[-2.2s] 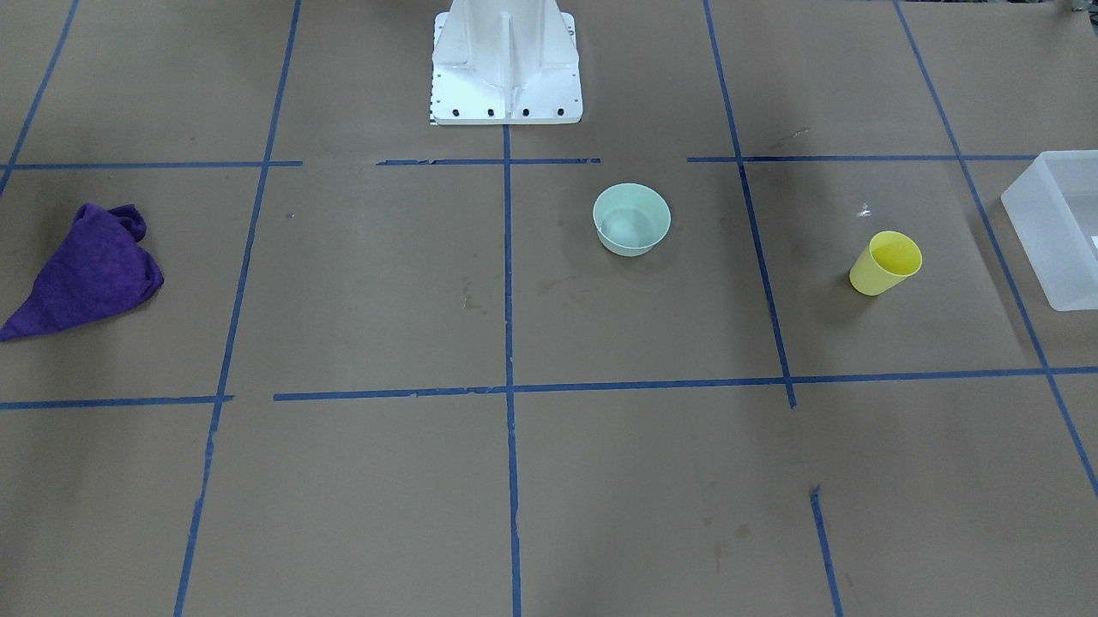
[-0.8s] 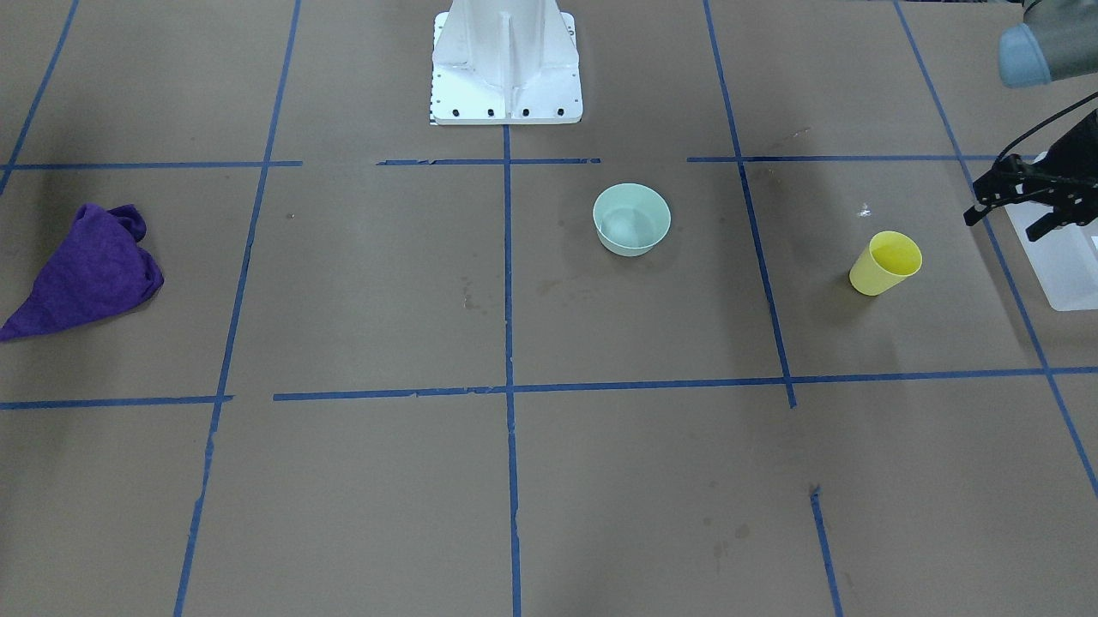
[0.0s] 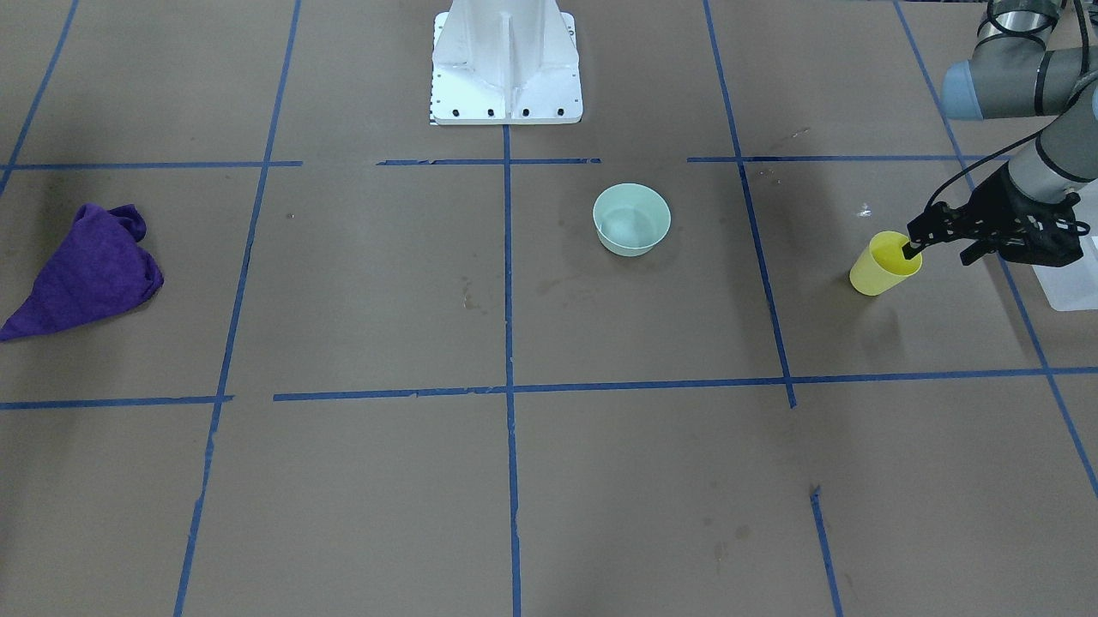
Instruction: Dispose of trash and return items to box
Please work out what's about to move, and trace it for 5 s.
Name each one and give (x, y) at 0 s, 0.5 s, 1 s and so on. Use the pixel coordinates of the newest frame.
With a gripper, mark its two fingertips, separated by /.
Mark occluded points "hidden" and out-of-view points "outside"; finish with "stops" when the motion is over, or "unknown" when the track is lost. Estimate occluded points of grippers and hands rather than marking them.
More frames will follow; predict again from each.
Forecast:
yellow cup: (885, 264) (886, 265) (887, 265) (891, 265) (894, 264) hidden hidden hidden (1094, 238) stops
robot's left gripper: (961, 259)/(907, 253) (943, 261)/(892, 255) (937, 271)/(890, 266) (913, 277)/(906, 276) (962, 256)/(959, 256) outside outside outside outside outside outside
robot's right gripper: outside outside outside outside outside (26, 256)/outside (92, 266)/(27, 279) (111, 264)/(48, 276) (129, 261)/(67, 273) (138, 261)/(76, 273) (121, 248)/(58, 254)

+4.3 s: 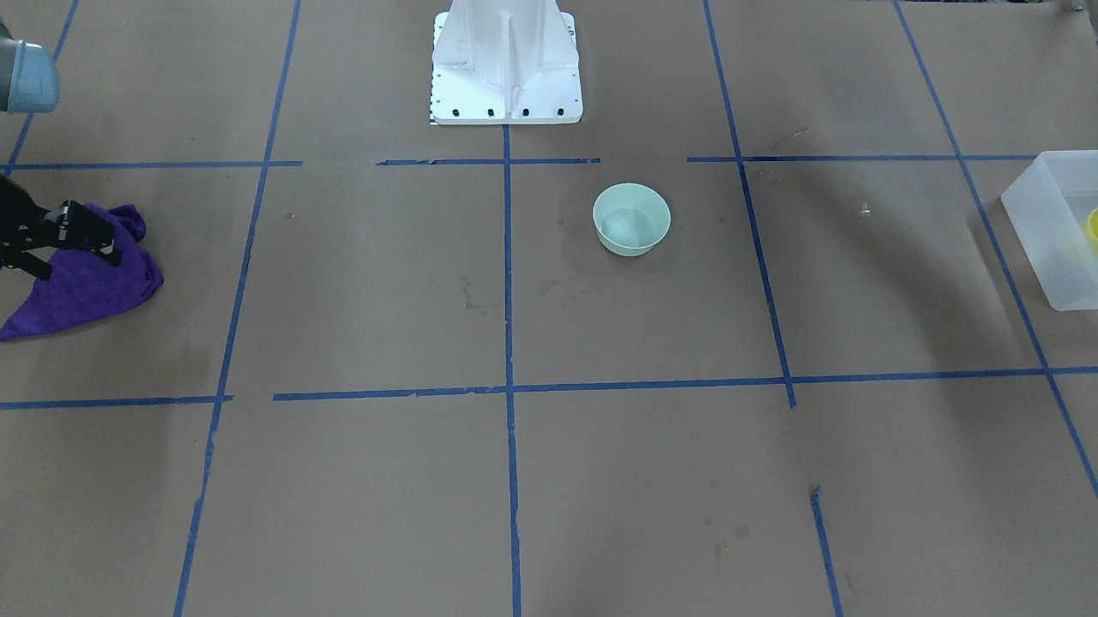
purple cloth: (91, 273) (91, 273) (91, 273) (84, 270) (59, 261) (38, 254) hidden hidden hidden hidden hidden
pale green bowl: (631, 219) (631, 219) (631, 219) (631, 219) (631, 219) (631, 219) (631, 219) (631, 219) (633, 220) (646, 223) (658, 227)
robot's left gripper: outside outside outside outside/(1095, 265) (975, 267)/(920, 262) (807, 240)/(756, 240) (734, 226)/(684, 229) (709, 218)/(660, 219) (690, 214)/(643, 216) (675, 222)/(636, 226) (655, 221)/(653, 221)
robot's right gripper: (135, 261)/(73, 273) (130, 255)/(66, 263) (118, 240)/(56, 244) (118, 244)/(79, 245) (111, 240)/(108, 240) (15, 227)/(12, 227) outside outside outside outside outside

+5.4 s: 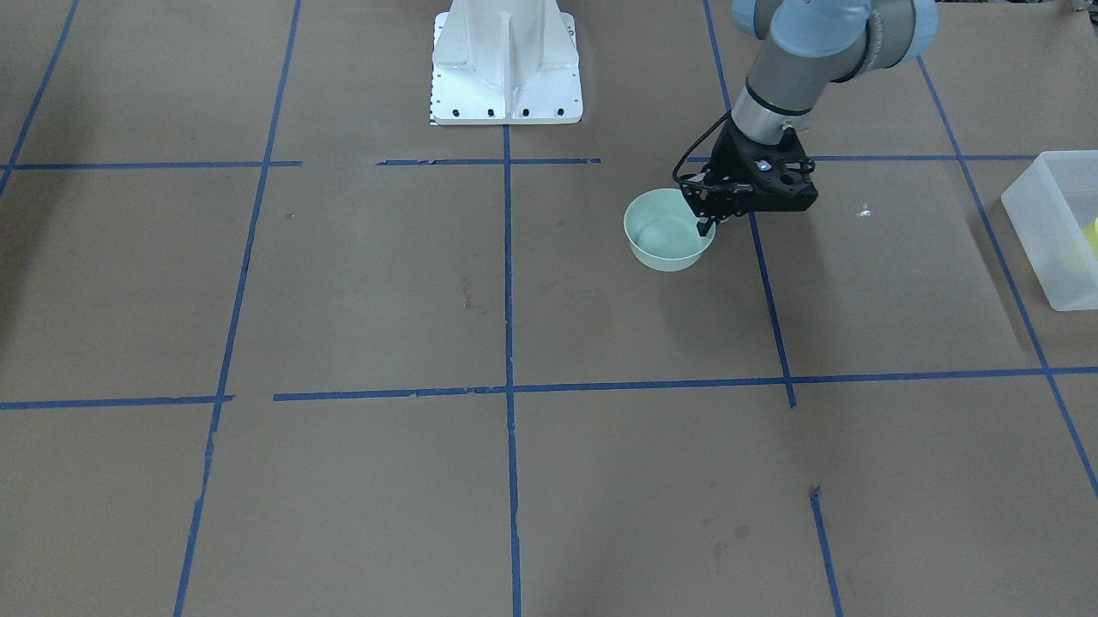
robot's left gripper: (705, 231)/(703, 231) (884, 249)/(882, 248) outside outside outside outside outside outside outside outside/(1072, 190) outside/(1060, 173)

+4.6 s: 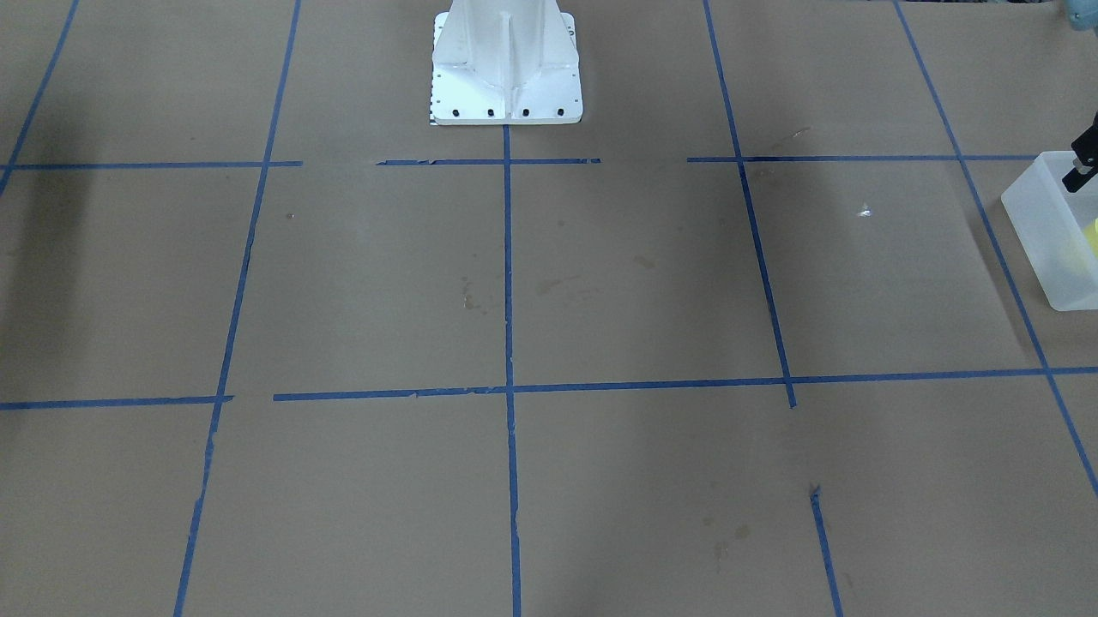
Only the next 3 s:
robot's left gripper: outside/(1067, 187) outside/(1056, 172) outside/(1041, 185) outside/(1054, 210) outside/(1070, 210) stops

